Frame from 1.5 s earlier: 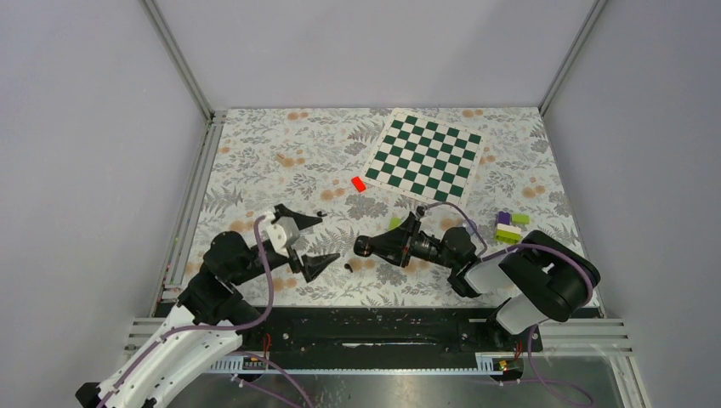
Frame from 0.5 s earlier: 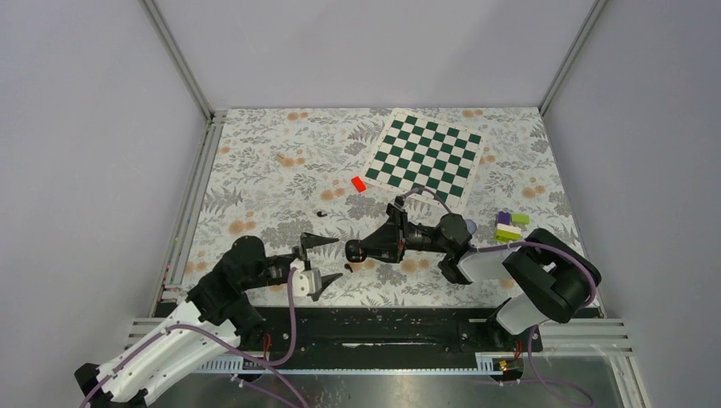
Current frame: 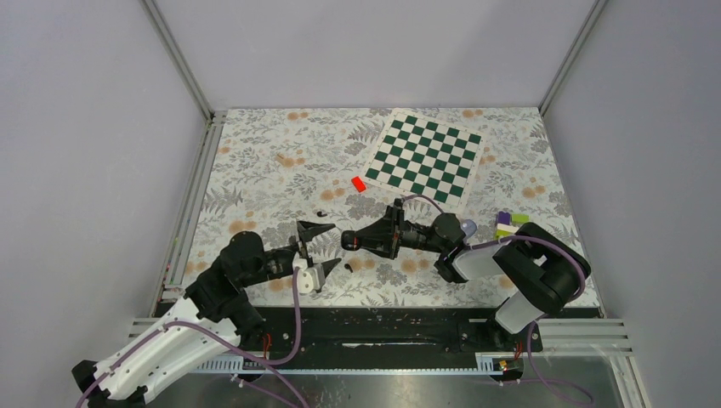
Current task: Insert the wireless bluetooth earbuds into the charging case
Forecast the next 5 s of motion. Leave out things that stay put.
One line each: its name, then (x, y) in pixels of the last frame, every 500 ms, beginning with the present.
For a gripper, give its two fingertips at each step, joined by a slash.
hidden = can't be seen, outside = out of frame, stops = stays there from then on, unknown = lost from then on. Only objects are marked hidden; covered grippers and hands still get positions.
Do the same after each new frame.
black charging case: (349, 240) (347, 242) (344, 243) (341, 245) (342, 245) (342, 245) (347, 226) (363, 249) (369, 253) (373, 250) (374, 248)
robot's left gripper: (336, 226)/(342, 258) (337, 224)/(342, 255) (339, 229)/(342, 252) (341, 235)/(343, 250) (341, 238)/(342, 247) (340, 242)/(342, 251) (340, 217)/(345, 222) (362, 251)/(365, 255) (369, 249)/(371, 253) stops
robot's right gripper: (355, 233)/(354, 241) (351, 234)/(350, 242) (348, 238)/(347, 246) (346, 237)/(345, 245) (346, 233)/(344, 245) (371, 216)/(365, 236) (389, 216)/(397, 226) (406, 246)/(420, 246) (387, 259)/(392, 247) (381, 251)/(385, 240) (381, 247)/(389, 239)

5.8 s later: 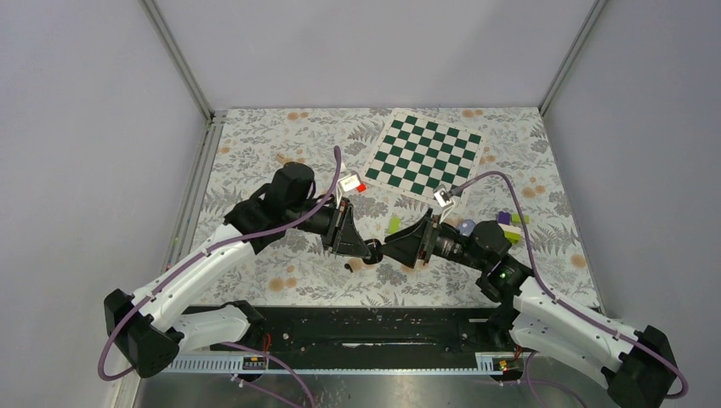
robot's left gripper: (369, 250)/(371, 253) (369, 249)/(371, 253) (368, 252)/(371, 255) (367, 252)/(370, 254) (365, 250)/(368, 252) (363, 244)/(366, 245) (363, 244)/(366, 246) (367, 244)/(368, 246) (366, 246)/(367, 248) (363, 241)/(368, 250) (326, 217)/(346, 243)
robot's right gripper: (379, 247)/(385, 238) (377, 246)/(378, 243) (376, 250)/(378, 248) (377, 250)/(379, 248) (376, 250)/(379, 247) (374, 255)/(374, 248) (378, 255)/(384, 245) (368, 257)/(375, 249) (369, 252)/(371, 249) (369, 250)/(371, 248) (373, 243)/(376, 243)

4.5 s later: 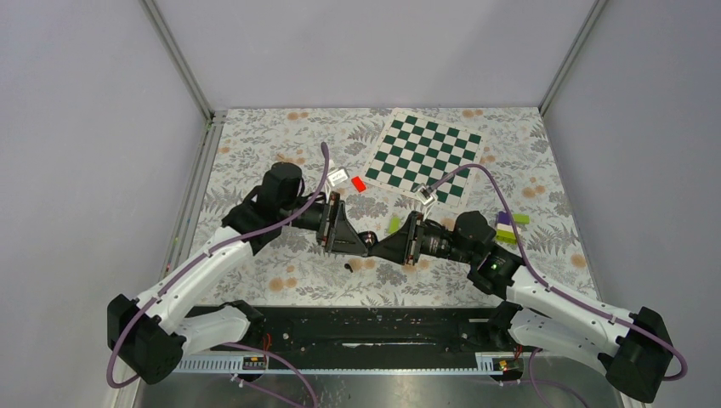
black charging case: (367, 242) (371, 237) (357, 249) (350, 245) (343, 241) (337, 238) (337, 239) (343, 245) (354, 243) (371, 236) (379, 243)
robot's left gripper: (362, 241)/(368, 251) (324, 217)/(345, 244) (332, 221)/(346, 259) (334, 216)/(344, 242) (332, 220)/(342, 246) (334, 224)/(342, 246) (337, 229)/(341, 241) (341, 236)/(344, 246) (347, 235)/(351, 245) (370, 246)/(374, 250) (379, 254)/(382, 255)
robot's right gripper: (369, 249)/(371, 247) (373, 242)/(376, 243) (361, 253)/(364, 256) (353, 254)/(356, 259) (341, 238)/(343, 245) (339, 238)/(341, 245) (339, 238)/(341, 246) (342, 222)/(344, 251) (379, 223)/(384, 244) (397, 242)/(407, 242) (390, 243)/(396, 238)

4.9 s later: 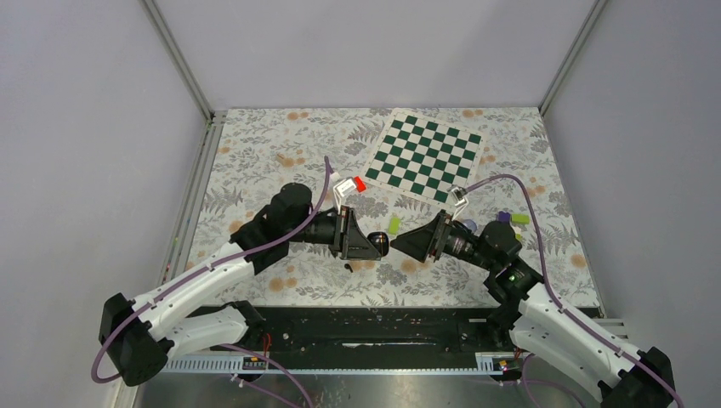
robot's right gripper: (391, 242)/(397, 237) (385, 245)/(388, 241) (386, 244)/(388, 241) (385, 241)/(386, 239) (387, 241)/(388, 239) (390, 239)/(392, 237) (392, 238)/(395, 237) (384, 239)/(386, 236) (388, 241)/(389, 233) (416, 247)/(412, 231) (408, 260)/(395, 238)

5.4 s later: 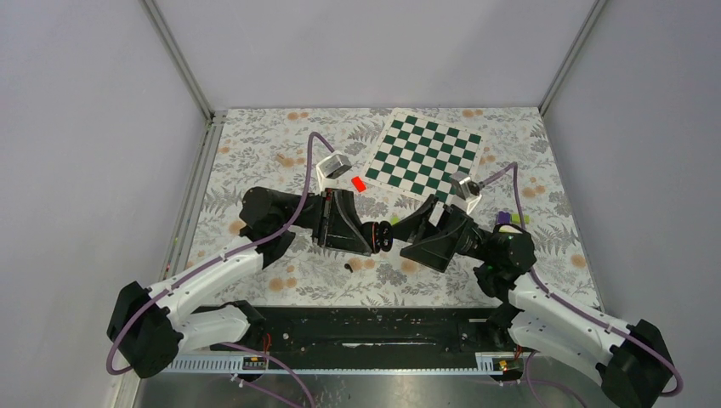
robot's right gripper: (400, 249)/(385, 230) (396, 239)/(379, 224) (390, 234)/(382, 227) (394, 237)/(379, 225) (389, 241)/(384, 225) (375, 242)/(377, 228) (381, 238)/(387, 225) (388, 239)/(397, 228) (392, 246)/(398, 231) (388, 249)/(391, 233) (384, 247)/(385, 234)

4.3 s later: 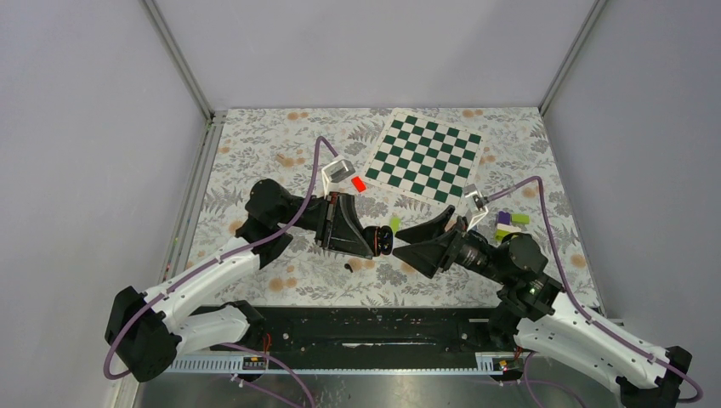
black charging case: (380, 240) (380, 241) (380, 242) (379, 244) (379, 245) (379, 244) (378, 243) (377, 244) (382, 236) (391, 237) (394, 239)
robot's left gripper: (377, 251)/(374, 253) (377, 251)/(374, 253) (378, 252)/(375, 254) (377, 254)/(375, 256) (377, 255)/(375, 256) (376, 254)/(374, 256) (376, 254)/(373, 256) (376, 244)/(374, 253) (360, 232)/(371, 242) (355, 229)/(372, 234) (361, 243)/(380, 246)
robot's right gripper: (392, 248)/(395, 232) (385, 247)/(387, 233) (383, 248)/(382, 237) (387, 239)/(386, 231) (382, 239)/(381, 231) (383, 238)/(382, 233) (381, 238)/(380, 235) (379, 239)/(379, 237) (387, 230)/(390, 230) (397, 236)/(402, 237) (399, 237)/(404, 239)

